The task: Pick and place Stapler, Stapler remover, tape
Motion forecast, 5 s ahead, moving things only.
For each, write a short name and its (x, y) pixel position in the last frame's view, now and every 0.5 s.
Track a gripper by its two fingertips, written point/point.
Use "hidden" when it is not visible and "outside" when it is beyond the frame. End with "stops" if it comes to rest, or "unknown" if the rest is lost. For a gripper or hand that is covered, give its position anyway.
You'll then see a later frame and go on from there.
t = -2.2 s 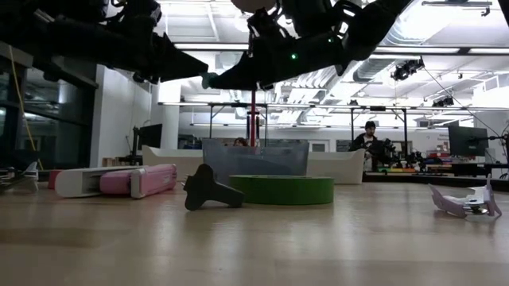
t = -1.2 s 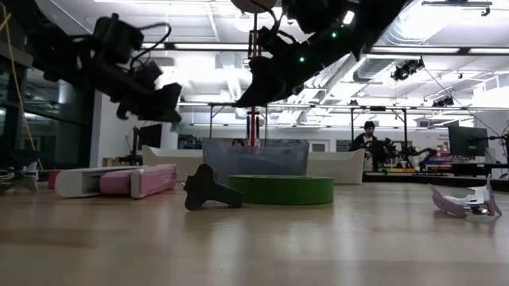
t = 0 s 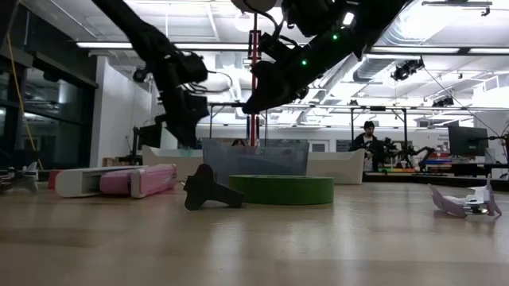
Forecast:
robot's left gripper: (189, 149)/(193, 149) (183, 163)/(185, 164) (180, 161)/(182, 164) (174, 152)/(178, 158) (175, 132)/(180, 134) (139, 124)/(138, 123) (75, 138)/(49, 129) (55, 133)/(4, 122) (30, 156)/outside (10, 171)/outside (14, 184)/outside
robot's right gripper: (243, 110)/(252, 110) (243, 112)/(252, 111) (244, 113)/(252, 112) (247, 118)/(255, 117) (259, 110)/(266, 109) (271, 113)/(276, 111) stops

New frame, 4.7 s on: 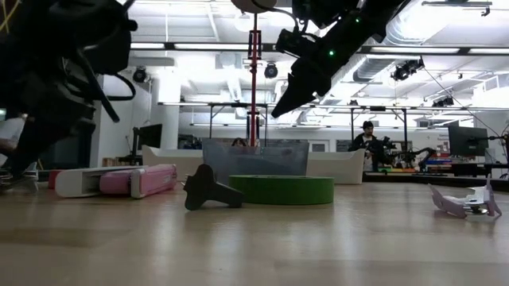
grey metal staple remover: (18, 179) (19, 179) (21, 179) (22, 179) (23, 179) (38, 173) (77, 158) (116, 144) (152, 140) (163, 143) (180, 140)
robot's left gripper: (11, 175)/outside (12, 188)/outside (36, 190)/outside (29, 190)/outside (10, 192)/outside (18, 189)/outside (60, 178)/(43, 181) (123, 152)/(113, 156) (151, 148)/(147, 153) (169, 146)/(168, 151) (183, 136)/(185, 140)

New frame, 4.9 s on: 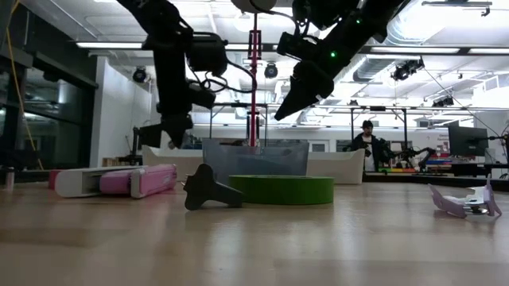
grey metal staple remover: (178, 141) (189, 137) (192, 146) hidden hidden hidden hidden hidden hidden hidden hidden
robot's left gripper: (179, 140)/(180, 144) (193, 138)/(196, 140) (193, 153)/(198, 153) (195, 157)/(200, 157) (193, 158)/(202, 158) (189, 158)/(198, 159) (185, 156)/(194, 157) (180, 138)/(188, 138) (172, 127)/(179, 128) (154, 116)/(159, 119) (153, 109)/(157, 112)
robot's right gripper: (275, 118)/(277, 115) (274, 117)/(277, 116) (274, 117)/(278, 116) (273, 116)/(278, 116) (274, 117)/(278, 117) (276, 119)/(280, 118) (276, 119)/(280, 118) (276, 119)/(280, 118) (287, 128)/(290, 127) (316, 142)/(312, 143) (365, 124)/(345, 129)

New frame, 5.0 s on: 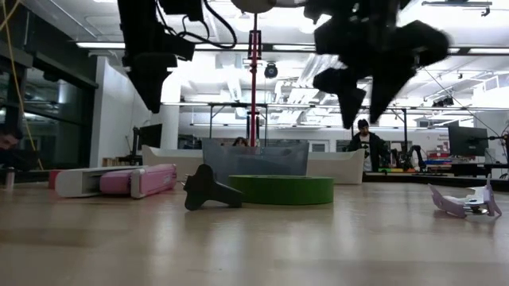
lilac staple remover: (466, 201) (466, 201) (466, 201) (466, 201) (466, 201) (472, 201) (478, 200) (424, 180) (370, 159) (310, 116) (276, 93)
robot's left gripper: (153, 109)/(157, 112) (147, 104)/(151, 106) (136, 95)/(142, 95) (124, 84)/(130, 82) (123, 83)/(130, 80) (122, 83)/(128, 80) (120, 84)/(127, 81) (124, 83)/(131, 80) (136, 79)/(145, 75) (180, 68)/(191, 64) (202, 84)/(210, 83)
robot's right gripper: (371, 124)/(348, 129) (430, 124)/(379, 125) outside/(421, 173) outside/(428, 185) outside/(421, 204) outside/(444, 211) (507, 221)/(469, 215) (457, 213)/(438, 207) (382, 182)/(375, 174) (315, 124)/(314, 116) (266, 95)/(268, 89)

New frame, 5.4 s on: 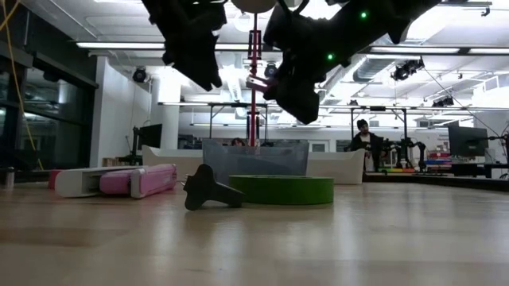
lilac staple remover: (262, 84) (260, 77) (251, 68) (250, 65) (248, 64) (247, 65) (247, 66) (247, 68) (241, 80) (220, 99) (199, 118)
robot's left gripper: (211, 89)/(221, 86) (230, 84)/(242, 72) (241, 76)/(252, 59) (241, 76)/(252, 59) (244, 71)/(249, 64) (245, 70)/(248, 65) (246, 69)/(247, 67) (244, 70)/(245, 68) (234, 80)/(235, 79) (219, 95)/(220, 95) (199, 113)/(201, 113)
robot's right gripper: (266, 95)/(267, 89) (265, 87)/(267, 81) (254, 79)/(257, 73) (251, 72)/(254, 66) (250, 72)/(253, 66) (249, 75)/(252, 69) (250, 75)/(252, 69) (247, 79)/(252, 66) (268, 80)/(277, 63) (263, 89)/(272, 75) (280, 103)/(283, 99)

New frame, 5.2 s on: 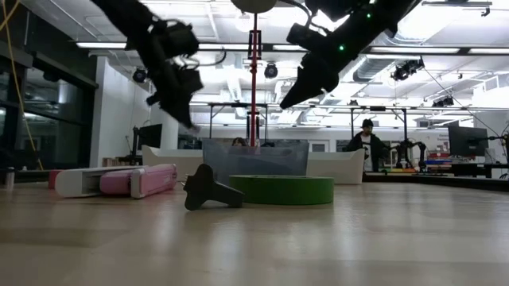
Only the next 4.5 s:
lilac staple remover: (190, 126) (193, 133) (197, 141) (199, 145) hidden hidden hidden hidden hidden hidden
robot's left gripper: (188, 127)/(190, 127) (188, 136)/(190, 136) (203, 146)/(204, 146) (209, 153)/(210, 153) (205, 155)/(212, 152) (201, 146)/(209, 144) (191, 122)/(198, 120) (184, 118)/(190, 117) (180, 120)/(185, 118) (174, 126)/(175, 123)
robot's right gripper: (281, 107)/(283, 103) (285, 115)/(286, 114) (296, 86)/(297, 86) (314, 79)/(317, 80) (315, 84)/(318, 83) (316, 87)/(318, 85) (317, 88)/(318, 87) (317, 90)/(318, 88) (317, 90)/(318, 89) (319, 94)/(320, 93)

